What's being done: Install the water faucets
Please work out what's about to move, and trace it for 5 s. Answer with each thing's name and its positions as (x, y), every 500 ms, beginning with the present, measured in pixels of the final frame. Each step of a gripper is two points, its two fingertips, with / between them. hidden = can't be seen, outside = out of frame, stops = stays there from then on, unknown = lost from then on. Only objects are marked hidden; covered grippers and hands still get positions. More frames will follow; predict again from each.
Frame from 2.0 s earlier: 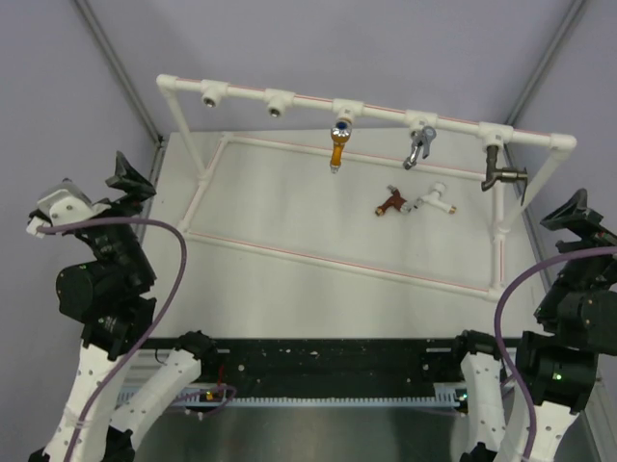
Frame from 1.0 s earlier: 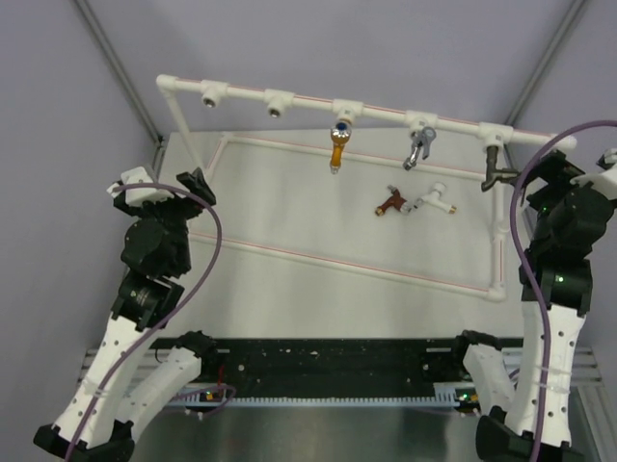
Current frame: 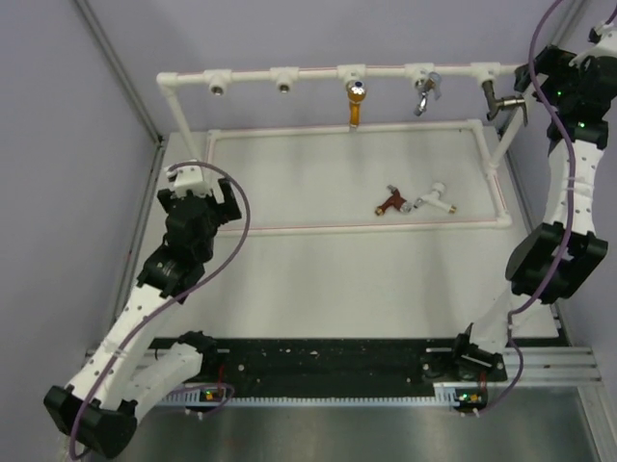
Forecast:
white pipe frame with mounted faucets: (353, 144) (353, 144) (353, 144) (359, 153) (379, 172) stops
brown faucet: (393, 201) (393, 201) (393, 201) (393, 201) (393, 201) (393, 201) (393, 201) (385, 198) (380, 193) stops
robot's left gripper: (189, 200)/(228, 192) (184, 222)/(213, 209) (179, 210)/(201, 199) (204, 231)/(210, 228) (227, 270)/(235, 265) (221, 242)/(241, 235) (247, 243)/(271, 242) (256, 242)/(280, 242) (258, 244)/(282, 244) stops
robot's right gripper: (516, 70)/(551, 80) (512, 85)/(550, 94) (445, 169)/(482, 167) (421, 208)/(453, 205) (412, 233)/(432, 246) (413, 211)/(424, 227) (402, 199)/(408, 213) (393, 194)/(399, 207) (390, 196)/(394, 204) (376, 196)/(385, 205) (370, 197)/(380, 204)

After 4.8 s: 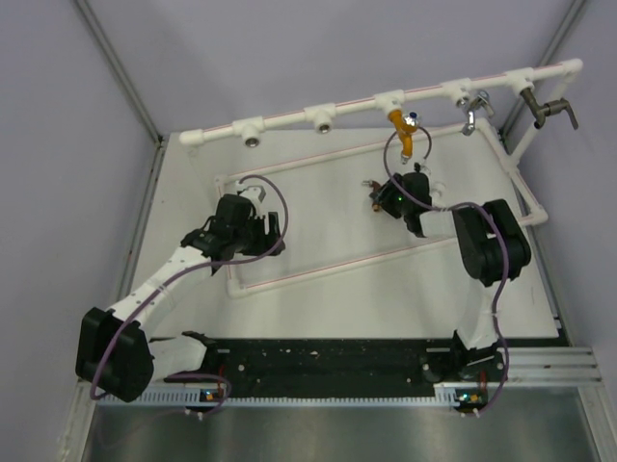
brown faucet: (379, 193) (381, 193) (371, 219) (352, 234) (340, 236) (334, 236) (325, 229) (317, 224) (319, 226) (321, 228) (331, 226)
robot's left gripper: (260, 244)/(284, 245) (260, 244)/(284, 245) (266, 238)/(290, 239) (293, 230)/(312, 232) (310, 235)/(323, 235) (316, 235)/(324, 234) (314, 234)/(316, 234) (303, 233)/(308, 236) (306, 228)/(311, 231) (309, 231)/(317, 237) (282, 217)/(307, 240)
robot's right gripper: (371, 197)/(380, 204) (376, 200)/(380, 202) (369, 220)/(371, 221) (353, 241)/(354, 241) (339, 240)/(340, 239) (332, 243)/(333, 242) (327, 243)/(336, 237) (330, 208)/(346, 211) (317, 214)/(331, 224) (322, 215)/(328, 220) (336, 204)/(342, 205)

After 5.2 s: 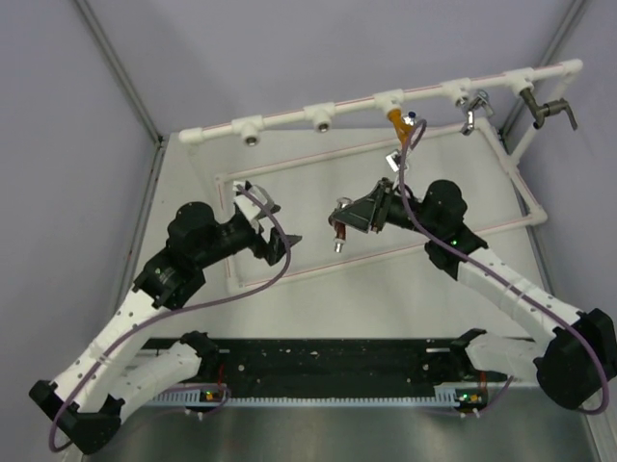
brown faucet: (340, 223) (340, 237) (336, 241) (333, 236) (323, 211) (321, 203) (329, 204) (330, 201) (326, 201) (326, 209) (326, 209)
robot's left gripper: (279, 209)/(300, 236) (303, 215)/(312, 253) (323, 220)/(328, 257) (328, 228)/(330, 243) (302, 207)/(309, 220) (296, 201)/(304, 213) (303, 205)/(311, 217) (304, 203)/(313, 215) (301, 206)/(310, 218) (302, 210)/(311, 223) (303, 211)/(311, 224)
robot's right gripper: (333, 213)/(336, 210) (337, 235)/(332, 225) (331, 242)/(325, 232) (331, 242)/(324, 232) (331, 213)/(337, 188) (326, 212)/(338, 192) (315, 215)/(323, 201) (313, 213)/(323, 197) (312, 227)/(318, 211) (313, 228)/(316, 216) (315, 225)/(316, 220)

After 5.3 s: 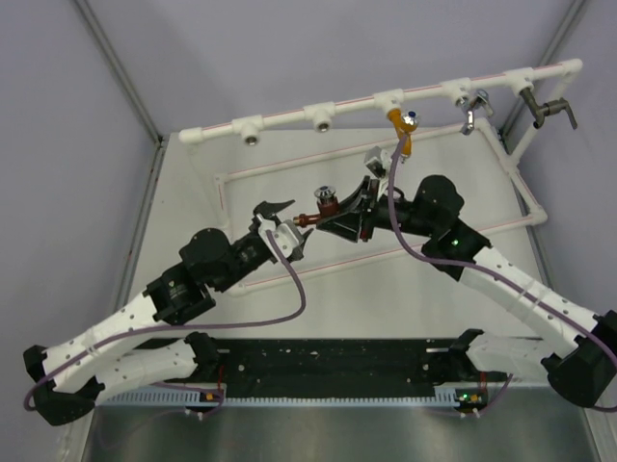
white pipe frame with mounted faucets: (380, 171) (380, 171) (380, 171) (380, 171) (383, 183) (383, 188) (383, 190) (383, 190) (384, 193) stops
brown faucet: (327, 210) (349, 195) (353, 193) (358, 190) (363, 182) (351, 191) (350, 186) (343, 185) (343, 184) (348, 181) (348, 179)
robot's left gripper: (292, 201)/(311, 227) (198, 159)/(239, 175) (170, 185)/(204, 185) (194, 165)/(211, 167) (201, 186)/(212, 188) (192, 203)/(220, 208) (173, 190)/(208, 205) (182, 170)/(210, 188) (185, 177)/(204, 188) (185, 184)/(204, 195) (186, 186)/(205, 197)
robot's right gripper: (317, 222)/(319, 217) (341, 200)/(346, 193) (343, 195)/(348, 187) (349, 192)/(355, 185) (355, 183)/(362, 176) (341, 193)/(349, 188) (347, 183)/(355, 179) (340, 182)/(348, 177) (340, 181)/(348, 177) (344, 179)/(352, 174) (343, 177)/(352, 172)

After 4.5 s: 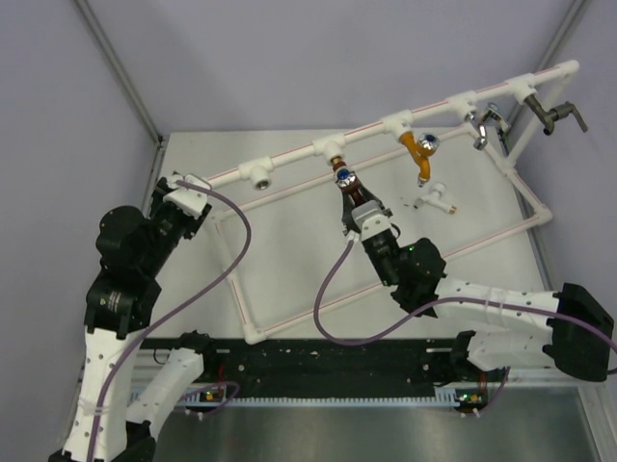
robot's left gripper: (185, 184)/(204, 195) (186, 186)/(205, 197) (186, 186)/(205, 197) (186, 185)/(205, 195) (184, 183)/(204, 194) (184, 182)/(204, 192) (183, 183)/(203, 193) (212, 197)/(214, 199) (178, 206)/(214, 216) (189, 224)/(218, 219) (196, 204)/(207, 201)
robot's right gripper: (344, 179)/(352, 174) (343, 177)/(352, 172) (347, 180)/(354, 175) (348, 179)/(354, 173) (345, 174)/(350, 169) (339, 175)/(347, 169) (337, 174)/(345, 170) (327, 170)/(332, 172) stops

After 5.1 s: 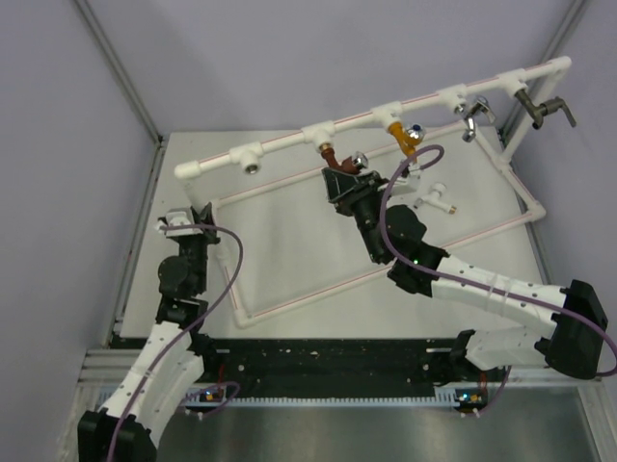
brown faucet: (344, 169) (346, 174) (347, 179) (348, 180) (350, 180) (350, 180) (350, 183) (350, 182) (350, 181) (349, 181) (345, 179)
robot's left gripper: (199, 203)/(206, 202) (201, 215)/(211, 214) (201, 220)/(211, 219) stops
robot's right gripper: (328, 168)/(333, 171) (331, 167)/(332, 173) (333, 165)/(328, 174) (341, 156)/(330, 181) (351, 188)/(349, 205) (371, 222)/(400, 212) (365, 236)/(394, 202) (357, 228)/(379, 199) (344, 208)/(366, 178) (339, 195)/(348, 180) (339, 181)/(347, 178)

